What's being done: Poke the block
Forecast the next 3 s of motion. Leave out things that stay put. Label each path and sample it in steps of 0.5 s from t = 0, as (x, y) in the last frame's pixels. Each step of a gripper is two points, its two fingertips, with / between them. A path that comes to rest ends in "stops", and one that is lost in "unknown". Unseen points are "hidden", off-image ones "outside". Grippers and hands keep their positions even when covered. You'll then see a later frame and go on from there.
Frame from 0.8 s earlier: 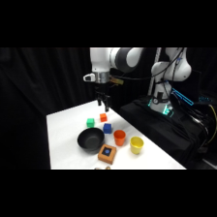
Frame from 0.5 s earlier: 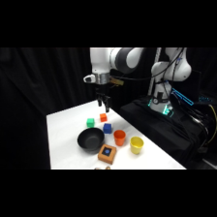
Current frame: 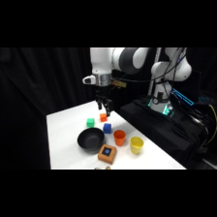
gripper: (100, 109)/(108, 116) (96, 117)/(102, 123) (97, 126)/(98, 127) (105, 137)/(105, 137) (106, 145)/(106, 146) (107, 151)/(107, 151) (106, 151)/(107, 151)

